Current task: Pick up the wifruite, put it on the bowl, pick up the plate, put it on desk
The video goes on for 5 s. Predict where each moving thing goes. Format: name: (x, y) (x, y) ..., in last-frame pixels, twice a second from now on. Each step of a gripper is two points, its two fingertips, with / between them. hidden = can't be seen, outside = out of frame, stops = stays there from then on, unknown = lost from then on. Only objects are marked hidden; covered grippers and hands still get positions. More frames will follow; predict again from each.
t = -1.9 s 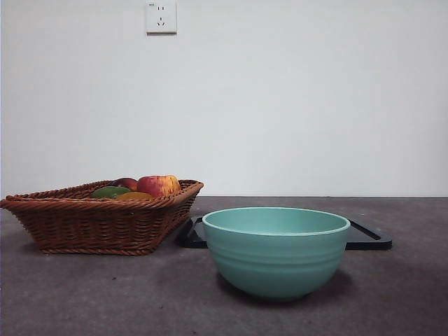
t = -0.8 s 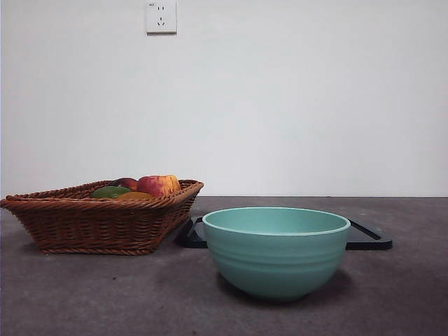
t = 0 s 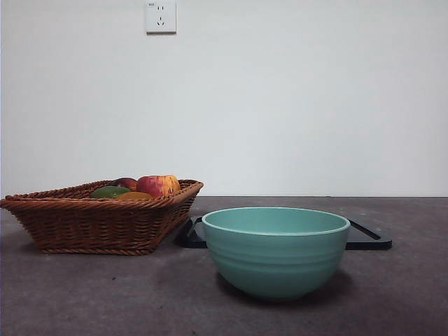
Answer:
orange-brown round fruit: (134, 206) (134, 206) (134, 206) (134, 206) (134, 206) (134, 206) (131, 202) (145, 113) (218, 137) (261, 214) (274, 247)
left gripper: outside outside outside outside (9, 74)/(62, 27) (95, 159)/(148, 145) (106, 208)/(159, 204) (122, 116)/(174, 111) (199, 138)/(253, 135) (246, 218)/(295, 217) (256, 207)/(306, 202)

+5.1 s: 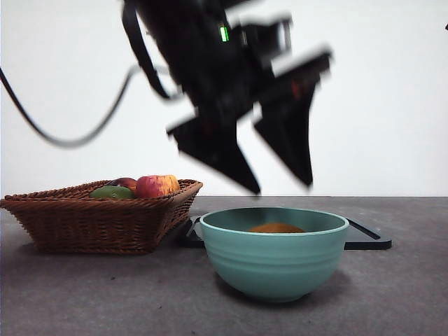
orange-brown round fruit: (277, 251) (277, 251) (277, 251) (277, 251) (277, 251) (277, 251) (277, 250) (275, 250) (272, 204) (279, 170) (272, 202)
teal bowl: (275, 251) (275, 251) (275, 251) (275, 251) (275, 251) (275, 251) (275, 251) (275, 251) (270, 207) (276, 172) (269, 205)
left gripper: (258, 193)/(309, 186) (180, 26)/(218, 0) (82, 52)/(115, 0) (68, 62)/(99, 1) (68, 62)/(99, 1) (68, 62)/(99, 1) (68, 62)/(99, 1) (68, 62)/(99, 1) (68, 62)/(99, 1) (67, 63)/(98, 1) (63, 66)/(96, 4)
right gripper: outside outside outside outside outside (356, 139)/(408, 170) (324, 199)/(360, 211) (318, 226)/(335, 231) (311, 190)/(320, 193) (310, 164)/(319, 166) (298, 196)/(310, 199)

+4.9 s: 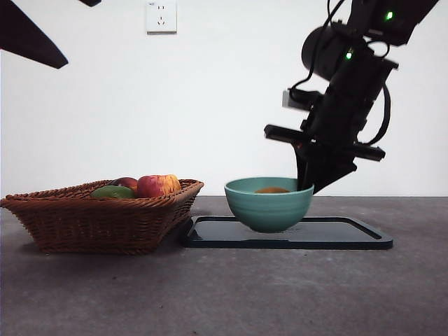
left gripper: (64, 66)/(97, 3) (63, 66)/(95, 5) (63, 66)/(94, 5) (64, 65)/(96, 3) (64, 65)/(96, 3) (64, 65)/(96, 3) (89, 66)/(124, 7) (179, 79)/(216, 44) (251, 146)/(283, 137) (258, 204)/(283, 202) (261, 205)/(283, 204)
right gripper: (300, 195)/(308, 196) (294, 201)/(314, 205) (304, 122)/(332, 130) (359, 4)/(385, 21) (442, 15)/(447, 64) (444, 15)/(447, 64) (445, 15)/(447, 64) outside outside outside outside

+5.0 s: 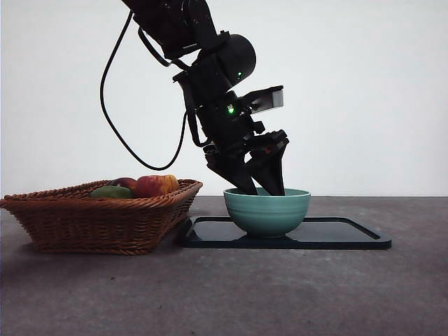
orange-brown round fruit: hidden hidden (260, 97) (175, 27) (110, 95) (91, 186) (98, 211) stops
left gripper: (261, 205)/(283, 204) (258, 207)/(281, 205) (249, 125)/(276, 121) (156, 25)/(194, 23) (90, 89)/(130, 88) (72, 179)/(110, 176) (69, 180)/(114, 173) (60, 104)/(104, 69) (57, 66)/(90, 11) stops
right gripper: outside outside outside outside outside outside outside outside outside (327, 64)/(378, 93) (297, 146)/(342, 163)

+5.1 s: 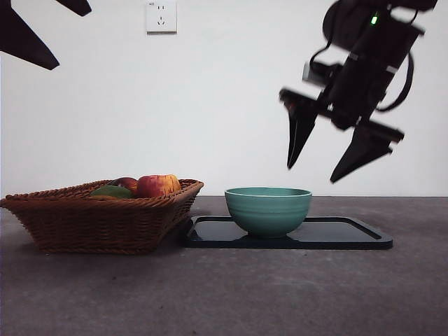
teal bowl: (268, 211) (268, 211) (271, 207) (281, 134) (284, 174) (279, 237) (279, 250) stops
left gripper: (55, 67)/(87, 13) (50, 70)/(82, 15) (50, 70)/(82, 15) (49, 71)/(81, 16) (49, 71)/(81, 16) (47, 72)/(79, 17) (47, 72)/(78, 17) (49, 67)/(75, 23) (55, 57)/(67, 36) (62, 44)/(67, 38) (61, 0)/(67, 0)
right gripper: (289, 168)/(333, 181) (298, 199)/(315, 202) (303, 196)/(309, 197) (317, 120)/(323, 123) (322, 148)/(332, 151) (320, 209)/(330, 213) (315, 172)/(349, 181) (347, 95)/(381, 114) (397, 51)/(415, 71) (395, 53)/(403, 60) (395, 53)/(403, 60)

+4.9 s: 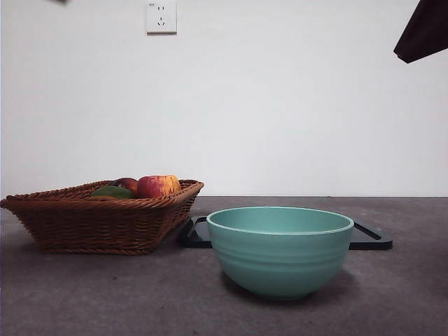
right gripper: (395, 53)/(403, 60) (395, 53)/(403, 60) (395, 53)/(403, 60) (395, 53)/(403, 60) (395, 53)/(403, 60) (395, 53)/(403, 60) (398, 51)/(405, 58) (435, 13)/(442, 20) outside outside outside

